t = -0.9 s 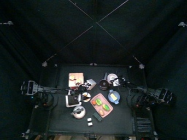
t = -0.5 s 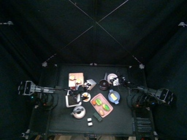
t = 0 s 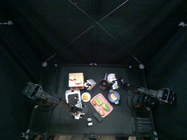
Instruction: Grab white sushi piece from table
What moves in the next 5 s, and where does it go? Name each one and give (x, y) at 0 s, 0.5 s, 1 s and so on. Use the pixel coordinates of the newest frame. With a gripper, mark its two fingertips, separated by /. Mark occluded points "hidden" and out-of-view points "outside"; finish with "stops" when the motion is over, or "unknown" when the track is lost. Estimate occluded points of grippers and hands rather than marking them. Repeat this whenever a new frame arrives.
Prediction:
white sushi piece: (89, 120) hidden (89, 120) (89, 120) (90, 119) (91, 117) (91, 117) stops
robot's left gripper: (86, 111)/(84, 118) (88, 117)/(86, 125) (90, 116)/(89, 123) (90, 116)/(89, 123) (90, 115)/(90, 121) (91, 114)/(90, 120) (92, 113)/(90, 120) (93, 115)/(90, 121) stops

